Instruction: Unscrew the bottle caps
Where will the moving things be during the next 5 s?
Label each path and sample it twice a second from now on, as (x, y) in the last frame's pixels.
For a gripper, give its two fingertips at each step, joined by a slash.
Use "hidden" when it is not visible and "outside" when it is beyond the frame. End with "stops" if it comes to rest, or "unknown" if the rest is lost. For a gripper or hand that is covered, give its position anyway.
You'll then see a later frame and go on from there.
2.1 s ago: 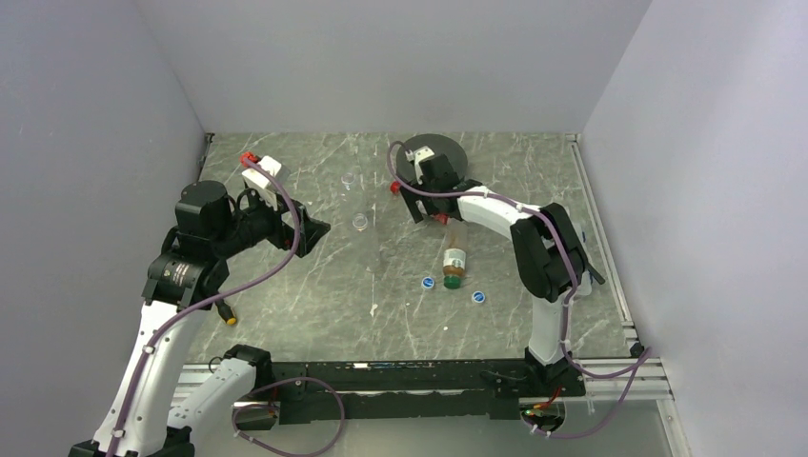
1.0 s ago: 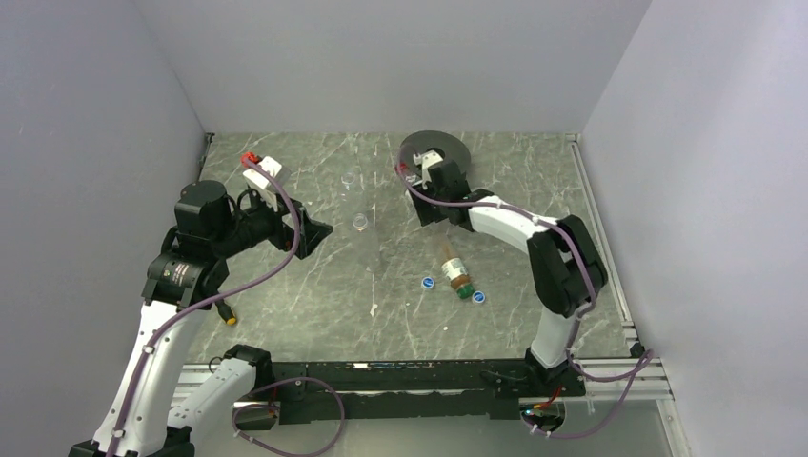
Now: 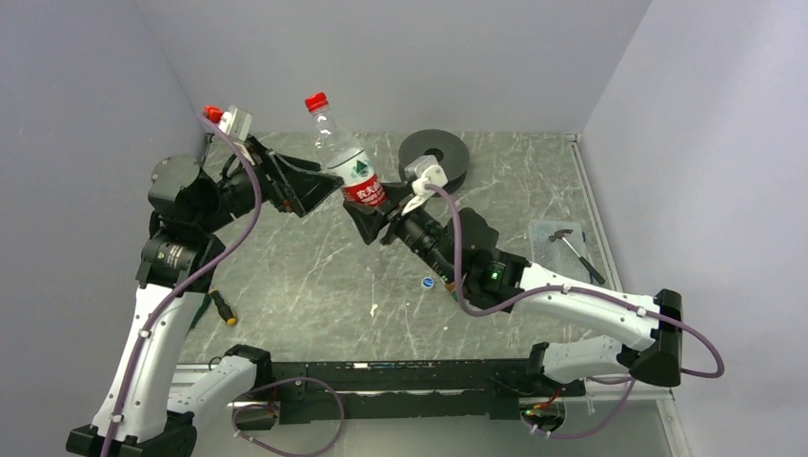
clear plastic bottle with red label: (352, 170) (312, 185) (314, 179) (311, 181) (315, 208) (316, 212) (317, 216) (319, 220) (323, 226) stops
red bottle cap: (317, 102) (270, 118) (285, 102) (295, 108) (319, 149) hidden hidden hidden hidden (347, 174) hidden
robot's left gripper: (319, 165)/(341, 178) (319, 161)/(337, 174) (319, 159)/(331, 169) (317, 162)/(329, 174) (322, 192)/(332, 214) (326, 203)/(334, 226) (326, 205)/(334, 227) (325, 205)/(334, 226) (341, 217)/(342, 238) (343, 227)/(340, 248) (325, 207)/(334, 226)
robot's right gripper: (345, 201)/(368, 184) (305, 216)/(330, 198) (302, 204)/(330, 191) (281, 221)/(324, 191) (348, 167)/(385, 130) (308, 171)/(337, 151) (308, 164)/(328, 152) (309, 162)/(321, 156) (317, 177)/(321, 165) (329, 204)/(330, 162) (305, 169)/(344, 147)

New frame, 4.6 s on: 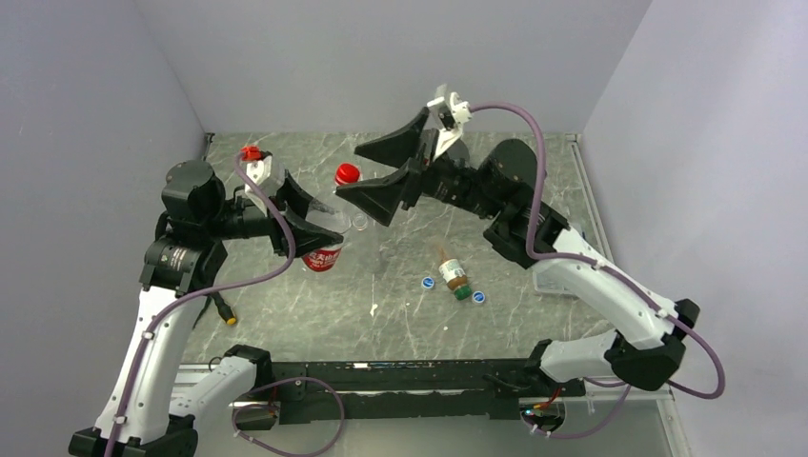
clear plastic bottle with red label: (328, 232) (323, 226) (318, 219) (313, 213) (322, 228) (330, 238) stops
red bottle cap: (347, 174) hidden hidden hidden hidden hidden hidden hidden hidden hidden (475, 276)
robot's left gripper: (340, 217)/(342, 236) (321, 202)/(331, 220) (318, 200)/(329, 218) (318, 200)/(329, 218) (331, 211)/(339, 229) (342, 231)/(343, 251) stops
robot's right gripper: (336, 189)/(353, 150) (304, 172)/(345, 155) (315, 158)/(342, 152) (311, 156)/(324, 153) (316, 164)/(324, 158) (322, 197)/(321, 183) (351, 155)/(356, 144) (438, 176)/(449, 175) (473, 253)/(484, 257) (471, 263)/(489, 270) (456, 206)/(489, 218)

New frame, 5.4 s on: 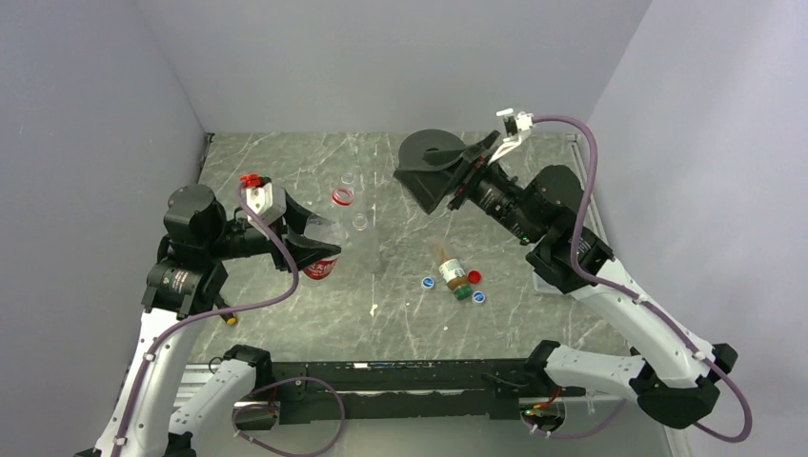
clear plastic bottle with red label: (327, 240) (327, 239) (349, 214) (392, 167) (396, 182) (392, 195) stops
robot's left gripper: (336, 227)/(340, 247) (337, 225)/(341, 245) (334, 214)/(344, 254) (323, 204)/(340, 242) (319, 206)/(339, 241) (317, 205)/(338, 239) (317, 204)/(338, 239) (317, 204)/(338, 239) (317, 204)/(338, 239) (320, 206)/(339, 241) (323, 209)/(340, 245)
robot's right gripper: (397, 167)/(425, 152) (321, 196)/(340, 172) (326, 186)/(334, 178) (389, 117)/(401, 112) (387, 151)/(398, 148) (380, 159)/(390, 156) (376, 164)/(398, 158) (369, 163)/(403, 153) (400, 181)/(437, 173) (425, 266)/(459, 262) (431, 269)/(460, 267)

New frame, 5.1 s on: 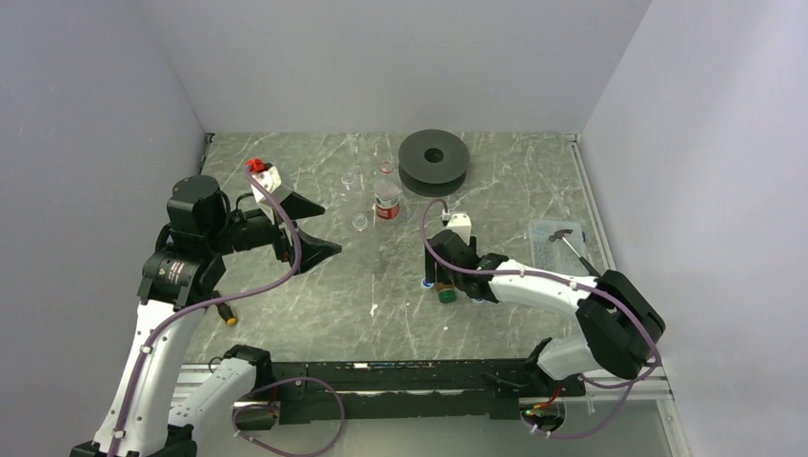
brown bottle with white label: (444, 273) (446, 265) (394, 232) (347, 210) (323, 225) (312, 227) (308, 213) (301, 202) (302, 198) stops
green bottle cap: (447, 295) (448, 289) (412, 261) (378, 243) (357, 253) (348, 247) (342, 214) (331, 182) hidden hidden hidden
robot's left gripper: (324, 210)/(341, 246) (331, 218)/(340, 261) (325, 199)/(331, 249) (325, 201)/(326, 225) (327, 199)/(323, 217) (319, 202)/(318, 217) (308, 189)/(316, 213) (305, 186)/(319, 209) (308, 188)/(323, 208) stops
robot's right gripper: (431, 269)/(457, 267) (434, 266)/(454, 265) (382, 195)/(397, 188) (344, 221)/(357, 215) (314, 239)/(328, 232) (305, 230)/(328, 217) (334, 187)/(368, 170) (344, 181)/(379, 168) (325, 169)/(361, 151) (304, 158)/(334, 147) (303, 155)/(319, 149)

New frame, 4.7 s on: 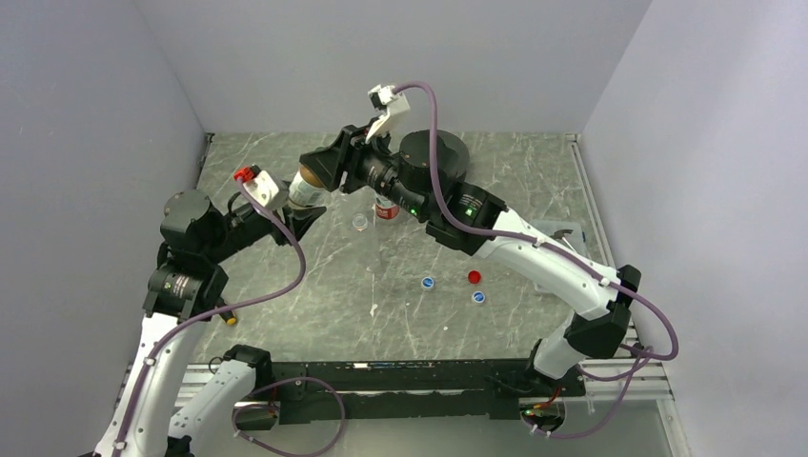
brown bottle with white label: (303, 193) (306, 195) (310, 197) (307, 194) (304, 192) (308, 195) (319, 202) (321, 203) (313, 197) stops
robot's left gripper: (309, 187)/(325, 206) (322, 193)/(334, 215) (337, 214)/(341, 239) (313, 181)/(328, 202) (310, 183)/(326, 204) (315, 187)/(330, 208) (341, 206)/(344, 229) (337, 203)/(344, 223) (326, 194)/(337, 214) stops
robot's right gripper: (305, 155)/(321, 150) (300, 164)/(312, 153) (298, 201)/(309, 160) (291, 151)/(332, 133) (306, 153)/(325, 149) (302, 156)/(320, 149) (307, 178)/(311, 160) (309, 162)/(337, 127) (307, 148)/(343, 133) (307, 149)/(330, 140) (306, 147)/(324, 141)

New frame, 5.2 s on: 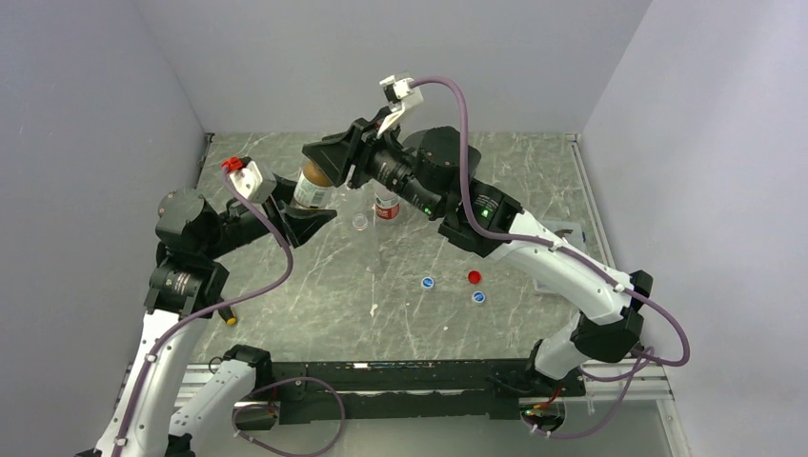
brown bottle with white label: (312, 193) (318, 203) (317, 203) (310, 189) (307, 187) (314, 197) (325, 212) (319, 199) (311, 188) (314, 196) (326, 215)
robot's left gripper: (323, 190)/(335, 211) (339, 208)/(343, 232) (336, 200)/(343, 223) (320, 180)/(333, 203) (316, 180)/(331, 201) (327, 191)/(338, 213) (347, 220)/(346, 244) (331, 192)/(341, 214) (318, 181)/(332, 203) (317, 184)/(331, 204) (346, 220)/(347, 244)
robot's right gripper: (305, 147)/(321, 140) (316, 177)/(316, 158) (322, 167)/(341, 129) (308, 131)/(353, 118) (306, 142)/(326, 136) (312, 156)/(323, 145) (330, 190)/(332, 171) (331, 158)/(356, 130) (301, 138)/(332, 127) (304, 141)/(320, 135) (333, 188)/(336, 171)

